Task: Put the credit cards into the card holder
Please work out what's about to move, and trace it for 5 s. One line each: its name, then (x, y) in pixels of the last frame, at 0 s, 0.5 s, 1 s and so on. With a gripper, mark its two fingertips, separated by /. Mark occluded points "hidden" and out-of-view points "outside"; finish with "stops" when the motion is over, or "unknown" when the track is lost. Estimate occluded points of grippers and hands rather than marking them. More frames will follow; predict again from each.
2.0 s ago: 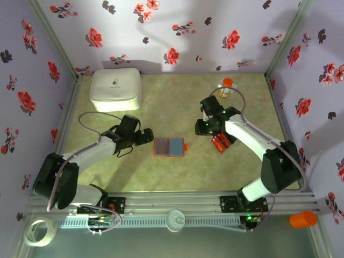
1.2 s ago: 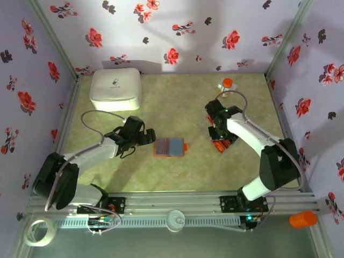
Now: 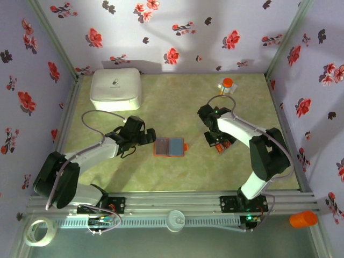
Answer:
red credit card: (217, 144) (214, 139) (205, 133) (188, 133) (179, 134) (176, 136) (174, 137) (173, 138) (172, 140) (171, 142) (170, 146)
robot's left gripper: (135, 138)/(152, 134) (135, 137)/(153, 133) (136, 136)/(154, 133) (140, 138)/(158, 138) (141, 142)/(159, 143) (140, 142)/(158, 143) (138, 144)/(156, 146) stops
robot's right gripper: (218, 143)/(219, 142) (215, 138)/(216, 137) (206, 128)/(206, 127) (188, 133)/(188, 133) (181, 135)/(181, 135) (179, 136)/(179, 136) (178, 137)/(178, 138) (177, 138)/(177, 138) (175, 140)/(175, 140) (174, 143)/(175, 143) (175, 146)/(175, 146)

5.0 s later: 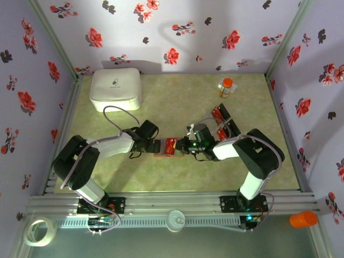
red credit card: (170, 146) (169, 147) (167, 147) (167, 147) (166, 147) (165, 147) (163, 147) stops
robot's right gripper: (175, 146)/(175, 147) (174, 148)/(174, 148) (172, 147)/(172, 147) (173, 147)/(177, 148) (171, 142)/(171, 143) (166, 146)/(166, 146) (166, 144)/(167, 144) (169, 144)/(170, 144) (169, 147)/(170, 147) (166, 146)/(167, 146) (166, 146)/(166, 146)

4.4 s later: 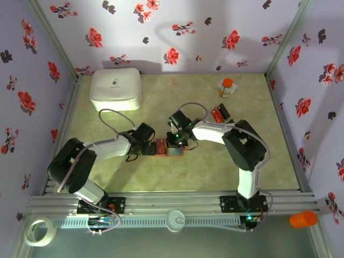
robot's left gripper: (133, 148)/(151, 149) (133, 148)/(151, 149) (132, 147)/(150, 147) (128, 141)/(147, 139) (135, 137)/(153, 135) (143, 140)/(161, 139) (145, 141)/(163, 141) (146, 143)/(164, 143) (148, 144)/(166, 144) (149, 145)/(167, 146) (150, 146)/(166, 147)
robot's right gripper: (168, 146)/(168, 146) (166, 146)/(166, 146) (167, 143)/(167, 143) (174, 134)/(175, 134) (181, 137)/(182, 137) (181, 137)/(182, 137) (179, 139)/(180, 139) (177, 140)/(179, 140) (172, 141)/(173, 141) stops

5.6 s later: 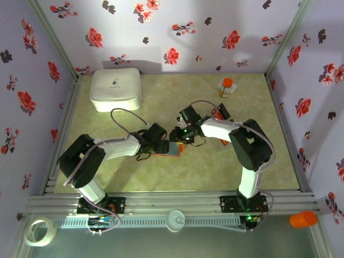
robot's left gripper: (150, 146)/(165, 147) (149, 146)/(165, 147) (150, 146)/(165, 147) (150, 146)/(165, 147) (150, 146)/(165, 147) (150, 146)/(165, 147) (149, 146)/(166, 146) (144, 138)/(163, 138) (127, 136)/(145, 133) (125, 139)/(143, 134) (126, 141)/(144, 137)
robot's right gripper: (171, 140)/(176, 141) (169, 140)/(175, 141) (168, 137)/(172, 139) (173, 137)/(177, 138) (172, 140)/(176, 141) (170, 139)/(174, 141) (169, 140)/(172, 141) (163, 137)/(168, 139) (154, 136)/(160, 138) stops

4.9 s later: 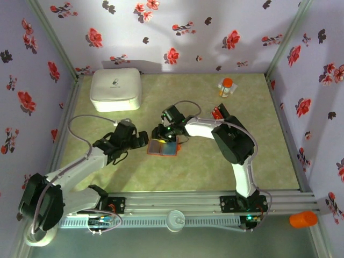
robot's left gripper: (126, 140)/(144, 136) (128, 142)/(146, 138) (133, 140)/(151, 136) (136, 141)/(154, 138) stops
robot's right gripper: (153, 138)/(158, 140) (156, 129)/(161, 131) (177, 136)/(184, 136) (178, 142)/(186, 142) (181, 146)/(183, 146) (185, 141)/(186, 141) (186, 137)/(192, 137) (216, 128)/(223, 128) (222, 133)/(228, 132) (222, 136)/(226, 136) (222, 136)/(226, 136)

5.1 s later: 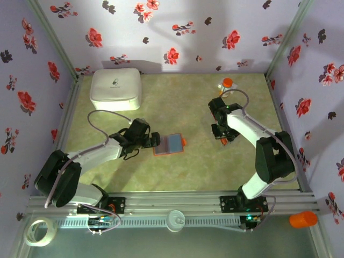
red credit card: (223, 137) (221, 134) (211, 126) (188, 126) (181, 130) (175, 134) (172, 137) (171, 138) (170, 139) (169, 141) (168, 142)
robot's left gripper: (139, 141)/(156, 138) (139, 140)/(157, 138) (138, 142)/(156, 139) (138, 143)/(157, 143) (139, 143)/(158, 142) (138, 144)/(157, 144) (137, 146)/(156, 146) stops
robot's right gripper: (223, 136)/(225, 136) (223, 135)/(223, 135) (218, 124)/(218, 124) (186, 126)/(187, 126) (180, 129)/(180, 129) (178, 135)/(178, 135) (175, 137)/(175, 137) (174, 139)/(174, 139) (173, 140)/(173, 140) (172, 142)/(172, 142) (172, 143)/(172, 144)

